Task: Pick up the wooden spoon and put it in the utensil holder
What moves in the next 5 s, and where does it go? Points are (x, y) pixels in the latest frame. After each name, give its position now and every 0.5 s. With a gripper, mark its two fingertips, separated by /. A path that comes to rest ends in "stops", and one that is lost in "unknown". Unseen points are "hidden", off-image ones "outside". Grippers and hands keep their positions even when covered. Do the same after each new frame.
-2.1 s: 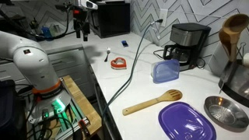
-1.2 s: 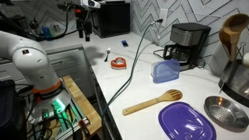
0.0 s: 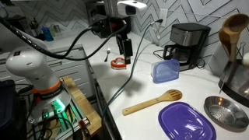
slotted wooden spoon: (153, 102) (153, 102) (153, 102) (153, 102) (153, 102) (153, 102) (153, 102) (153, 102) (154, 102) (168, 87) (191, 62)
gripper: (128, 64)/(122, 55) (135, 75)/(129, 64) (136, 76)/(130, 65) (143, 90)/(137, 76) (150, 101)/(143, 85) (156, 107)/(147, 91) (157, 106)/(149, 93) (158, 106)/(152, 96) (159, 104)/(155, 98) (161, 99)/(159, 95) (178, 74)/(175, 70)

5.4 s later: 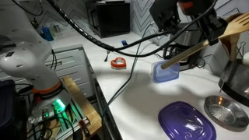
slotted wooden spoon: (209, 42) (233, 19) hidden hidden hidden hidden hidden hidden hidden hidden hidden
gripper: (213, 45)/(209, 41) outside outside outside outside outside outside outside outside outside outside

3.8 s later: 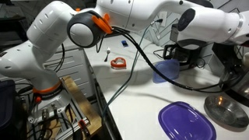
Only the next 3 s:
gripper: outside outside outside outside outside outside (229, 35)/(207, 24)

